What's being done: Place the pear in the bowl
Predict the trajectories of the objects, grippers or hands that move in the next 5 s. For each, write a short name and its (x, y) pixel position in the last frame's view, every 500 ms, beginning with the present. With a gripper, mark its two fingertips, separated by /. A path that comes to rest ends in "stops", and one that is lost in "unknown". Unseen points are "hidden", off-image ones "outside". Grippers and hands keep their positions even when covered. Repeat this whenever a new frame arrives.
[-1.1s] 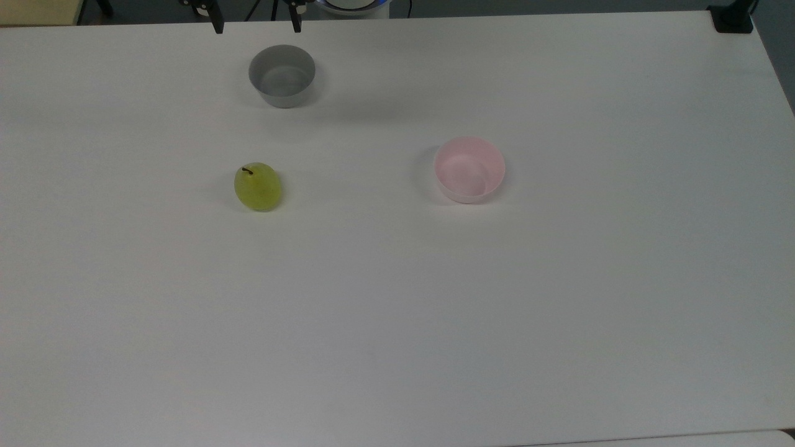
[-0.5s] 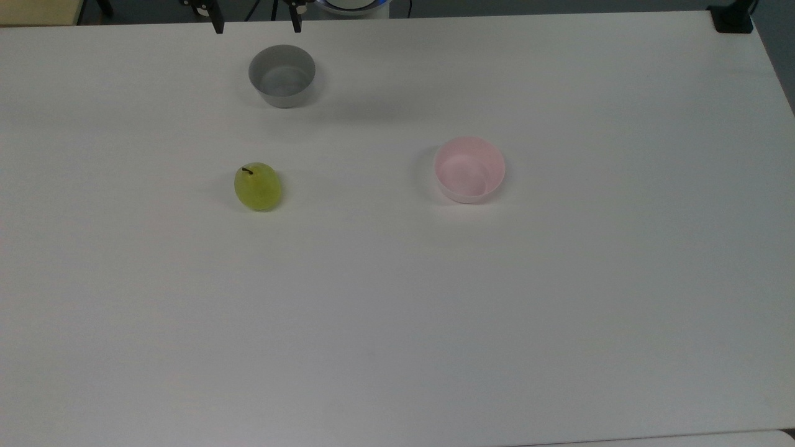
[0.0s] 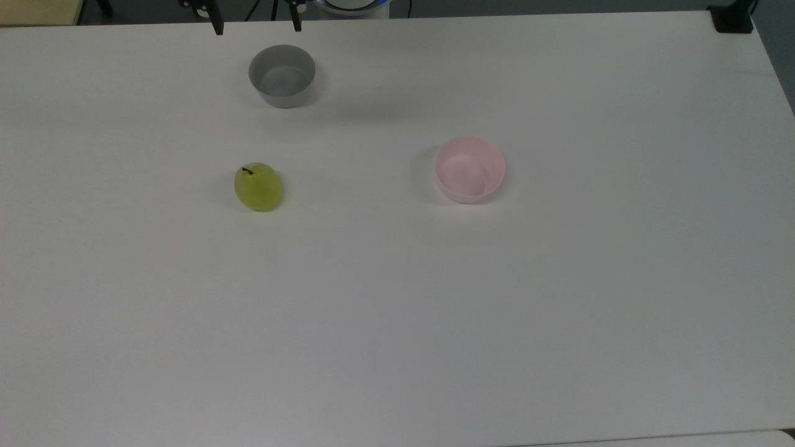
green pear: (258, 187) (258, 187) (258, 187) (258, 187) (258, 187) (258, 187) (256, 181) (256, 136) (260, 75) (288, 52) (370, 58)
gripper: (225, 34)/(295, 30) (203, 49)/(271, 35) (191, 102)/(253, 92) (211, 158)/(268, 153) (231, 180)/(284, 175) (240, 192)/(281, 188) (237, 189)/(277, 185) (233, 142)/(276, 137) (229, 67)/(278, 62) (257, 54)/(307, 46) (349, 58)/(397, 48)

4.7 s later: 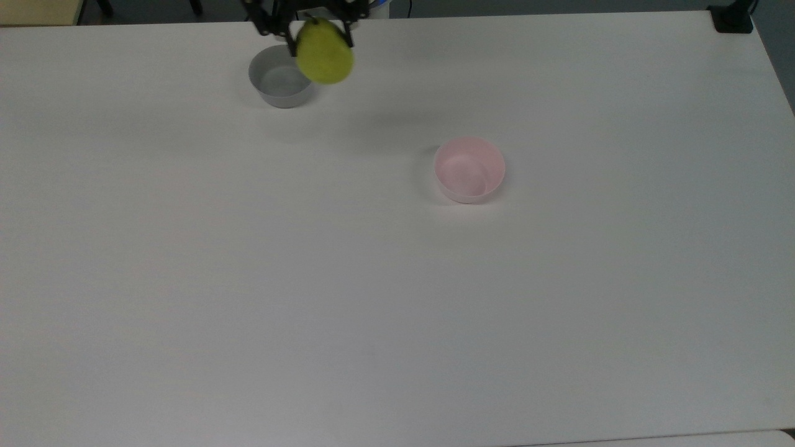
green pear: (324, 52) (398, 64) (449, 114) (464, 151) (471, 170) stops
gripper: (294, 54)/(343, 46) (374, 68)/(420, 57) (434, 120)/(476, 110) (454, 161)/(494, 152) (457, 181)/(495, 173) (457, 180)/(498, 172) (445, 164)/(501, 159) (399, 116)/(460, 115) (325, 53)/(390, 61) (275, 35)/(342, 41) (260, 47)/(329, 40)

